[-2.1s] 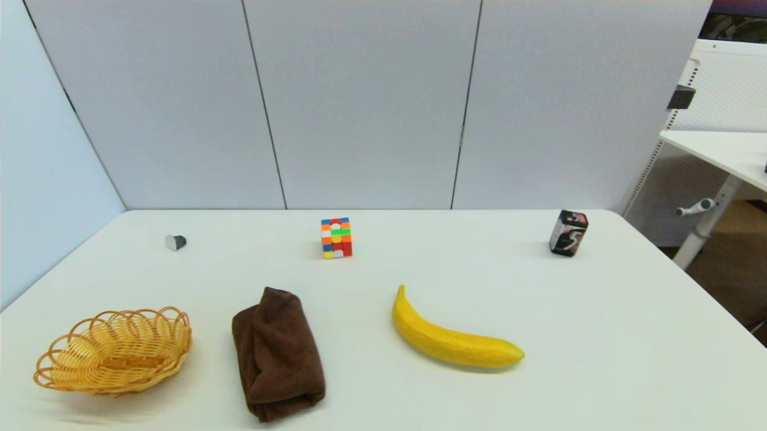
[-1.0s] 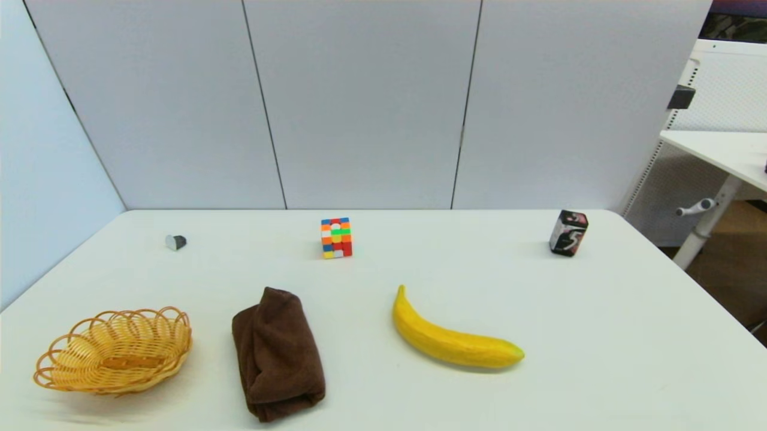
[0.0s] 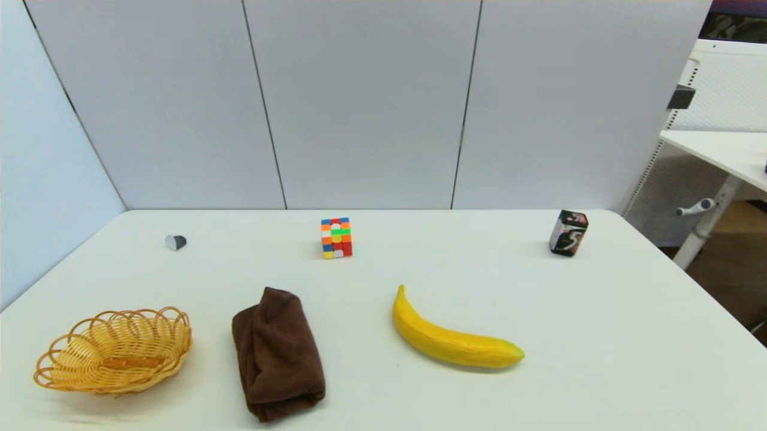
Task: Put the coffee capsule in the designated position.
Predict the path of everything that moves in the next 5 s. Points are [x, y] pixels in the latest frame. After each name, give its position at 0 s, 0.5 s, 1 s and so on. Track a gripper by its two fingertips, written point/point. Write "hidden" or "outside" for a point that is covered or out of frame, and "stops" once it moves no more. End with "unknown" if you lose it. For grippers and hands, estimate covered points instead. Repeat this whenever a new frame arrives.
robot's left gripper: outside outside [87, 70]/[160, 69] [135, 174]/[191, 170] [123, 228]/[180, 219] [130, 239]/[184, 224] [136, 244]/[189, 229] [138, 249]/[191, 234] [136, 251]/[189, 236] [137, 250]/[189, 235] [153, 245]/[174, 239]

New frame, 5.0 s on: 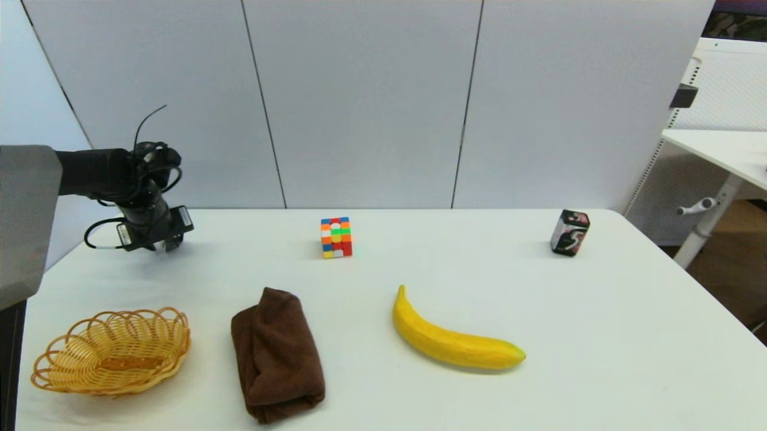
small black and silver coffee capsule: [165, 244] [167, 239] [195, 181] [239, 170] [289, 176] [336, 183] [336, 205] [338, 223] [348, 225] stops
robot's left gripper: [153, 245]/[174, 239] [160, 238]/[171, 235] [171, 178]/[182, 177] [284, 150]/[290, 152] [336, 161]/[342, 165] [340, 182]/[345, 186] [331, 191]/[336, 195] [324, 188]/[336, 199] [312, 146]/[333, 165] [188, 45]/[242, 70] [19, 161]/[106, 190]

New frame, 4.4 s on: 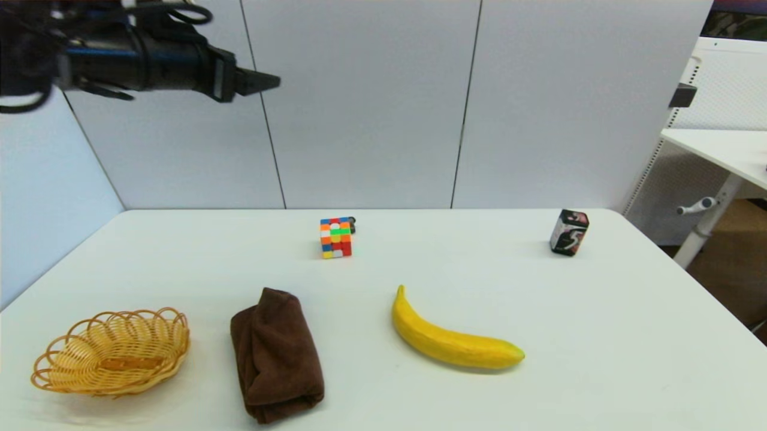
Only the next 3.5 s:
robot's left gripper: [225, 57]/[271, 81] [55, 121]/[136, 148] outside/[71, 408] outside outside stops

